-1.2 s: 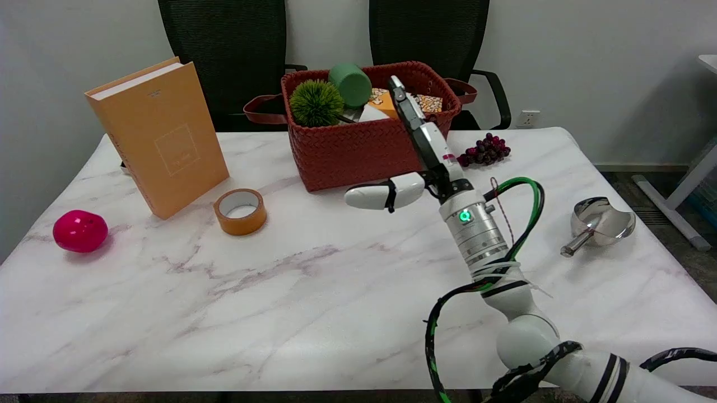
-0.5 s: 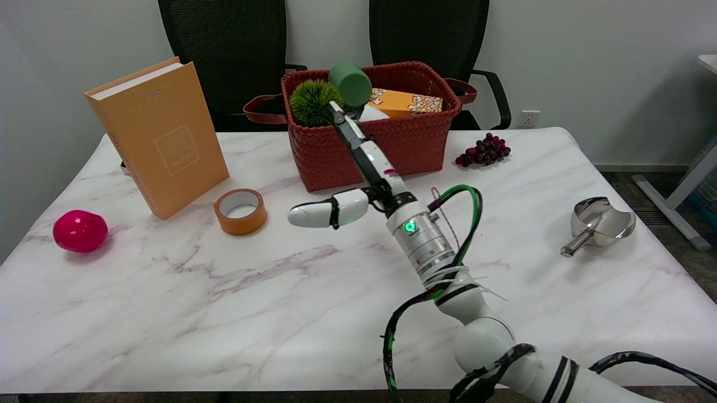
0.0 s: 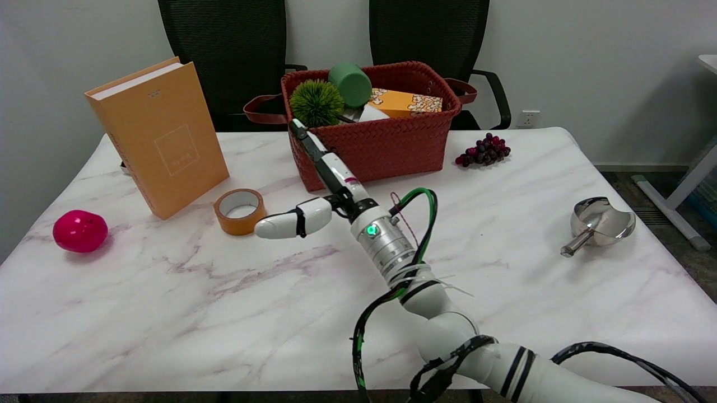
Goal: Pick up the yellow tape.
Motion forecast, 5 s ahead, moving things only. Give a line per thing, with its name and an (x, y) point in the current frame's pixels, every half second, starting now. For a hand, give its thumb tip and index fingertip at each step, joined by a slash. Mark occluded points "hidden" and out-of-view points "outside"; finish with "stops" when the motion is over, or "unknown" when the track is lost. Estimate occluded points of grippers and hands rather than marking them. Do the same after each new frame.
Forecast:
five-fingered robot hand: (257, 229)/(294, 121) (237, 233)/(272, 132) (226, 232)/(261, 141) (215, 232)/(252, 149) (209, 233)/(250, 152) (204, 234)/(248, 156) (205, 229)/(252, 156) (204, 231)/(252, 158) (201, 235)/(247, 161) (199, 242)/(242, 165) (198, 243)/(239, 163)

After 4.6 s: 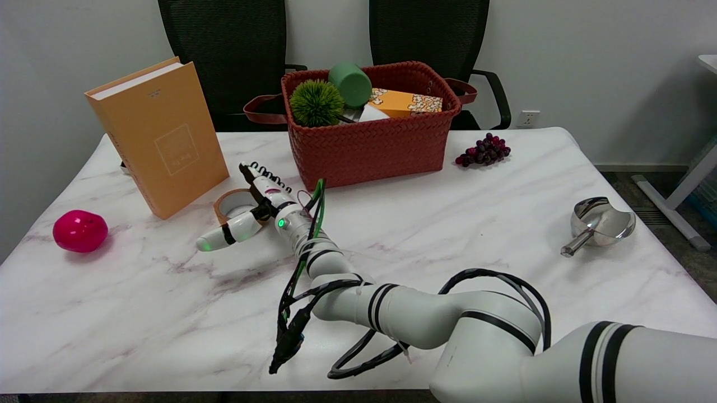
yellow tape roll: (240, 212) (240, 212) (240, 212) (240, 212) (240, 212) (240, 212) (238, 214) (237, 217) (236, 217) (237, 206) (245, 172)
five-fingered robot hand: (198, 244)/(241, 166) (197, 243)/(238, 163) (198, 240)/(239, 161) (204, 242)/(243, 163) (211, 244)/(245, 165) (216, 242)/(246, 166) (219, 235)/(241, 176) (218, 232)/(236, 187) (217, 230)/(234, 189) (218, 221)/(235, 179) (224, 194)/(246, 146)

